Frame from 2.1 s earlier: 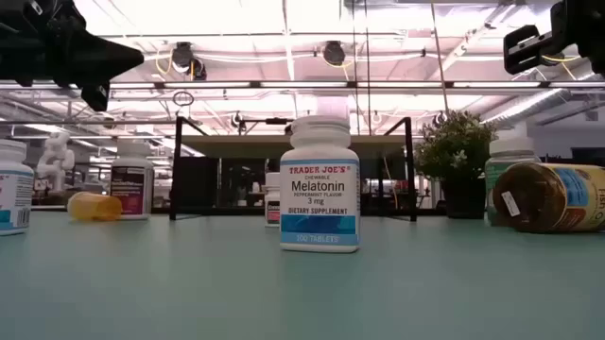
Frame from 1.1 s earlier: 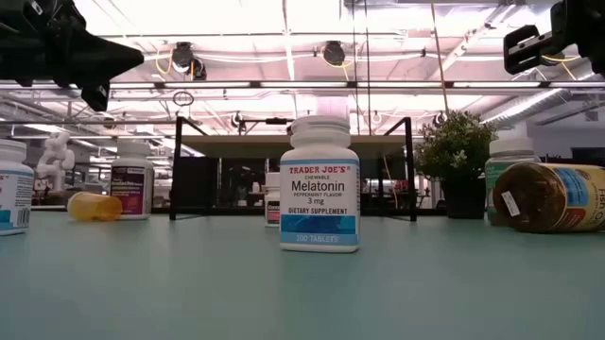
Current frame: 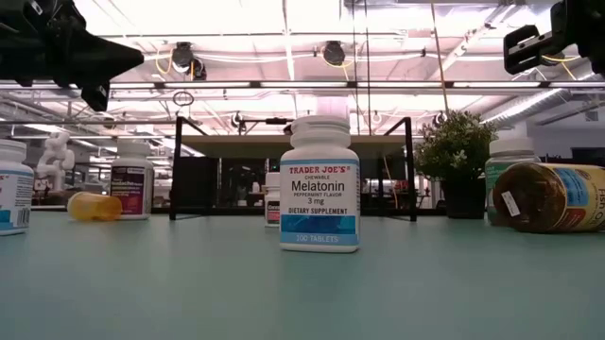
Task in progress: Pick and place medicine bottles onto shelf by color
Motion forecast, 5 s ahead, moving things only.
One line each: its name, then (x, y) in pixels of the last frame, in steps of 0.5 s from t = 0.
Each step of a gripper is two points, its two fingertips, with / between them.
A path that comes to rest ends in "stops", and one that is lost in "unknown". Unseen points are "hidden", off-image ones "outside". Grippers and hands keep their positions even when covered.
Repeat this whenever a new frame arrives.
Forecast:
robot's left gripper: (145, 59)/(143, 56) (145, 53)/(143, 50) (143, 35)/(142, 33) (155, 83)/(156, 82) (155, 107)/(161, 102) (147, 122)/(159, 116) (152, 148)/(159, 142) (160, 145)/(166, 132) (160, 108)/(172, 101) (146, 94)/(161, 90) (129, 128)/(156, 127)
robot's right gripper: outside outside (471, 55)/(471, 55) (463, 62)/(464, 65) (457, 76)/(466, 82) (438, 102)/(449, 112) (428, 72)/(429, 91) (419, 27)/(428, 34) (397, 10)/(399, 24) (422, 15)/(417, 32) (415, 64)/(415, 77)

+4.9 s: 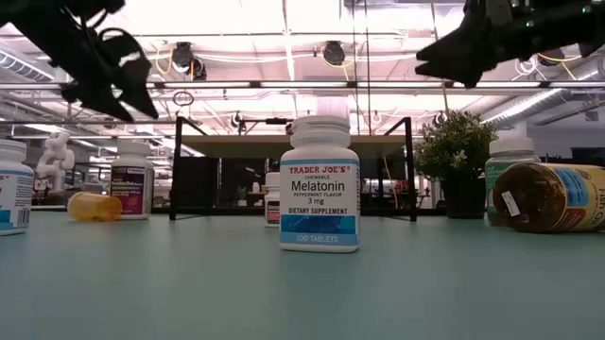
white bottle with magenta label: (132, 179) (132, 179) (131, 179) (130, 166) (163, 104) (210, 78) (219, 95) (228, 112) stops
orange prescription bottle: (95, 207) (95, 207) (95, 207) (82, 207) (84, 207) (93, 207) stops
robot's left gripper: (133, 124)/(158, 122) (128, 143)/(154, 145) (121, 161)/(148, 165) (124, 162)/(142, 163) (166, 74)/(183, 71) (220, 72)/(234, 72) (229, 102)/(244, 101) (229, 111)/(245, 110) (221, 90)/(243, 88) (180, 50)/(195, 41) (125, 102)/(129, 90)
robot's right gripper: (416, 58)/(415, 71) (415, 65)/(414, 76) (412, 49)/(411, 58) (412, 48)/(411, 57) (412, 49)/(411, 59) (412, 50)/(411, 59) (414, 62)/(413, 71) (413, 59)/(412, 69) (412, 54)/(412, 63) stops

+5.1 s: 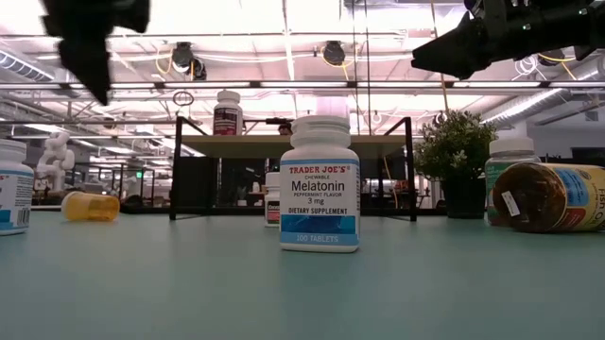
gummy bottle with green label: (511, 182) (511, 182) (511, 182) (511, 182) (510, 182) (495, 183) (466, 186) (428, 190) (396, 194) (393, 199) (388, 170)
robot's left gripper: (102, 107)/(104, 93) (220, 61)/(212, 28) (248, 88)/(252, 69) (262, 94)/(268, 81) (259, 101)/(267, 87) (258, 102)/(266, 87) (267, 95)/(276, 81) (288, 80)/(299, 67) (295, 97)/(306, 88) (297, 96)/(309, 86) (292, 98)/(303, 89)
robot's right gripper: (413, 53)/(411, 63) (409, 35)/(408, 47) (420, 92)/(419, 101) (514, 108)/(510, 118) (547, 146)/(539, 156) (516, 163)/(515, 171) (453, 156)/(451, 163) (445, 176)/(439, 180) (426, 187)/(421, 191) (427, 201)/(419, 204) (418, 169)/(410, 177)

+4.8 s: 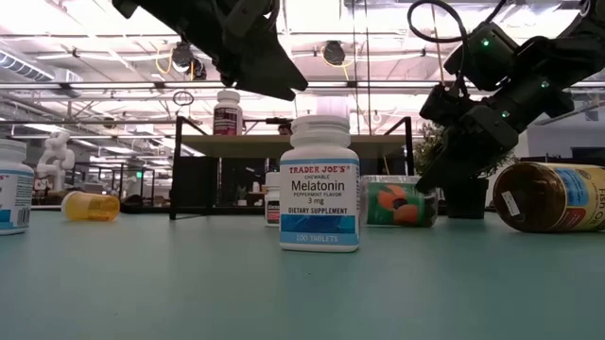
gummy bottle with green label: (391, 201) (382, 123) (382, 87) (438, 201) (437, 202) (436, 202) (456, 183) (438, 89) (413, 27) (405, 20) (413, 19)
robot's left gripper: (295, 98)/(307, 89) (294, 88)/(305, 77) (305, 66)/(317, 55) (304, 69)/(315, 59) (304, 72)/(314, 63) (303, 73)/(314, 64) (301, 76)/(312, 68) (302, 74)/(312, 67) outside outside outside
robot's right gripper: (419, 192)/(413, 196) (409, 91)/(395, 110) (407, 21)/(388, 43) (413, 122)/(402, 135) (454, 181)/(429, 192) (468, 209)/(441, 216) (508, 212)/(468, 226) (474, 158)/(435, 179) (435, 3)/(381, 45) (424, 15)/(371, 57) (448, 4)/(387, 50)

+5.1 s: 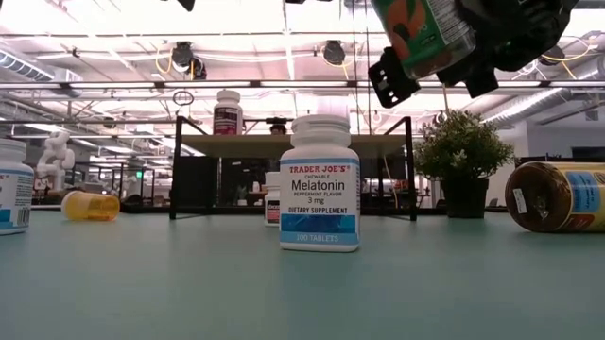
gummy bottle with green label: (418, 19) (416, 21) (417, 21) (401, 24) (337, 29) (288, 51) (258, 80) (228, 109) (223, 112) stops
robot's left gripper: outside outside outside outside outside (250, 56)/(263, 53) (224, 90)/(237, 88) (226, 99)/(240, 97) (222, 102)/(237, 100) (221, 103)/(240, 101) (222, 53)/(237, 46)
robot's right gripper: (450, 3)/(388, 49) (449, 2)/(385, 52) (450, 1)/(385, 50) (432, 12)/(372, 57) (379, 77)/(359, 95) (389, 76)/(378, 92) (391, 81)/(379, 96) (391, 81)/(379, 96) (392, 83)/(380, 98) (392, 83)/(380, 98) (401, 84)/(389, 103)

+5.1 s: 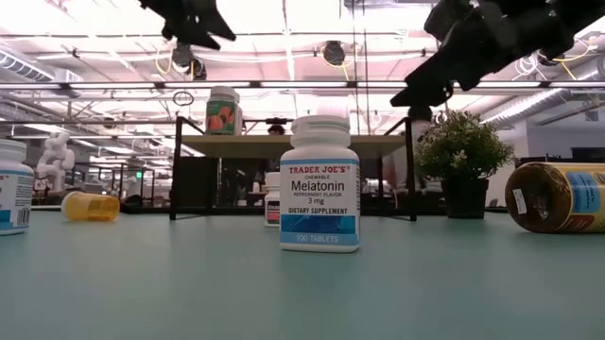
amber fish oil bottle: (569, 197) (569, 197) (572, 197) (560, 197) (503, 157) (420, 61) (375, 2) (385, 0) (375, 0) (362, 0) (355, 0)
robot's left gripper: (223, 46)/(238, 37) (266, 49)/(276, 36) (286, 76)/(299, 71) (286, 76)/(299, 70) (286, 76)/(300, 70) (299, 73)/(312, 62) (317, 63)/(334, 47) (366, 18)/outside (370, 10)/outside (373, 4)/outside (349, 31)/(361, 23)
robot's right gripper: (407, 80)/(393, 102) (548, 119)/(522, 148) outside/(572, 192) (589, 204)/(554, 216) (471, 139)/(447, 165) (375, 9)/(360, 41) outside outside outside outside outside/(356, 4)

